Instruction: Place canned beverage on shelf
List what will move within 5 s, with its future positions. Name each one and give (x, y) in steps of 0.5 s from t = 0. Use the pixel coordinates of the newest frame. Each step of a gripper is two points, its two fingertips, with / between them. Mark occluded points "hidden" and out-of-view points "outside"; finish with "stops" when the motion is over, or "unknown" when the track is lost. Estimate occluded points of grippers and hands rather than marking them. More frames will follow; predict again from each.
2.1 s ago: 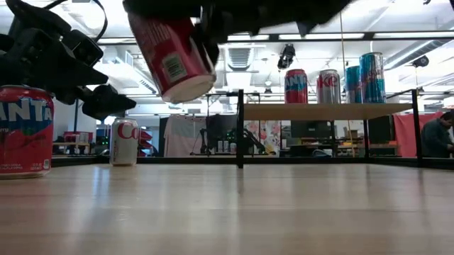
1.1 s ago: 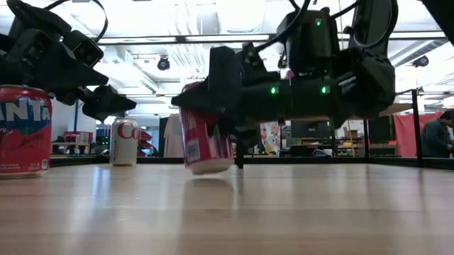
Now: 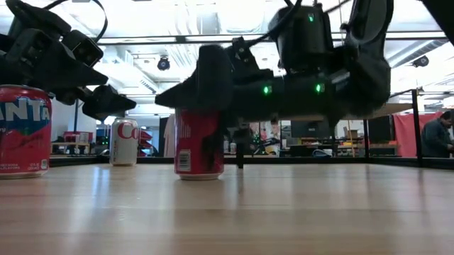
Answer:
robot's left gripper: (135, 105)/(109, 83) (135, 105)/(109, 83) (135, 106)/(109, 84) (135, 106)/(109, 84) (135, 106)/(109, 84) (135, 106)/(109, 84) (135, 106)/(109, 84) (135, 106)/(109, 84) (138, 108)/(119, 89) (148, 78)/(141, 52) (159, 68)/(155, 39)
robot's right gripper: (155, 104)/(179, 122) (200, 67)/(216, 96) (281, 47)/(273, 84) (334, 25)/(313, 60) (360, 4)/(335, 37) (360, 19)/(338, 46) (358, 45)/(338, 64) stops

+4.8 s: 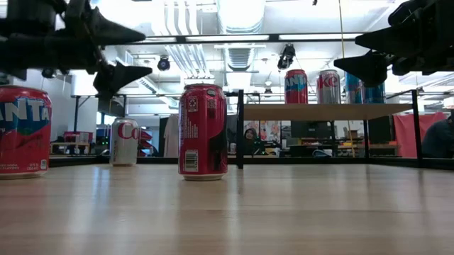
robot's left gripper: (152, 70)/(147, 40) (169, 62)/(170, 33) (173, 79)/(186, 58) (185, 81)/(201, 65) (181, 94)/(190, 73) (175, 91)/(183, 69) (201, 80)/(199, 57) (214, 91)/(208, 77) (209, 107)/(204, 94) (196, 124)/(188, 116) (199, 123)/(192, 118)

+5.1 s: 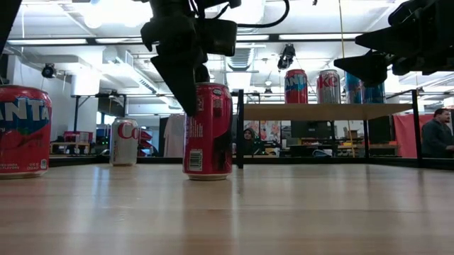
red Coca-Cola can: (208, 131) (211, 132) (211, 131) (202, 129) (193, 129) (180, 127) (163, 126) (161, 124) (169, 126) (179, 128) (190, 128)
robot's left gripper: (201, 122)/(194, 117) (216, 117)/(208, 110) (215, 118)/(203, 113) (215, 116)/(181, 118) (213, 113)/(173, 115) (204, 106)/(157, 110) (184, 105)/(140, 111) (187, 103)/(138, 106) (196, 120)/(144, 116) (206, 117)/(151, 110) (203, 115)/(162, 100)

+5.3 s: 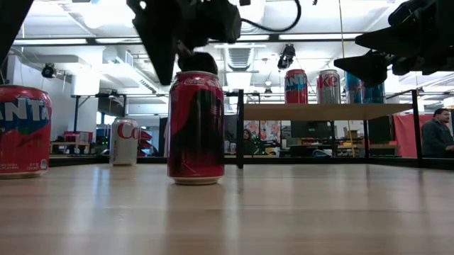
red Coca-Cola can: (196, 128) (197, 128) (196, 128) (195, 128) (193, 128) (193, 128) (194, 128) (194, 128) (194, 128) (188, 128) (177, 129)
robot's left gripper: (192, 110)/(166, 89) (193, 100)/(189, 77) (208, 100)/(212, 73) (202, 116)/(208, 103) (195, 118)/(201, 107) (194, 118)/(203, 107) (190, 122)/(199, 113) (197, 121)/(189, 116) (212, 119)/(176, 118) (214, 118)/(169, 117) (198, 122)/(153, 119)

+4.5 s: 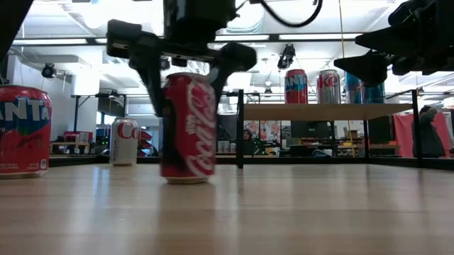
red Coca-Cola can: (188, 128) (177, 129) (179, 129) (180, 128) (177, 128) (174, 128) stops
robot's left gripper: (210, 119)/(165, 117) (199, 122)/(154, 119) (223, 117)/(176, 120) (193, 121)/(145, 118) (202, 119)/(154, 120) (198, 119)/(151, 119) (206, 120)/(141, 118) (203, 70)/(135, 62) (213, 12)/(231, 19) (205, 25)/(252, 5) (206, 27)/(255, 2)

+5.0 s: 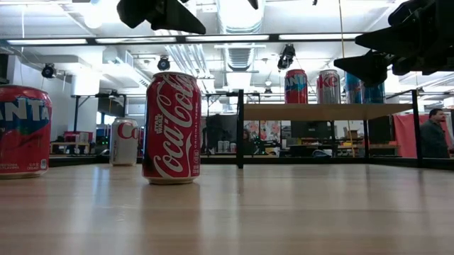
red Coca-Cola can: (172, 128) (172, 128) (172, 128) (174, 128) (177, 128) (177, 128) (187, 125) (206, 93) (227, 39) (219, 25) (204, 31)
robot's left gripper: (206, 27)/(255, 2) (202, 44)/(252, 16) (154, 74)/(206, 55) (159, 87)/(212, 66) (162, 111)/(217, 96) (158, 128)/(209, 121) (174, 124)/(213, 116) (190, 88)/(229, 82) (220, 31)/(254, 24) (210, 17)/(238, 14) (188, 37)/(215, 32)

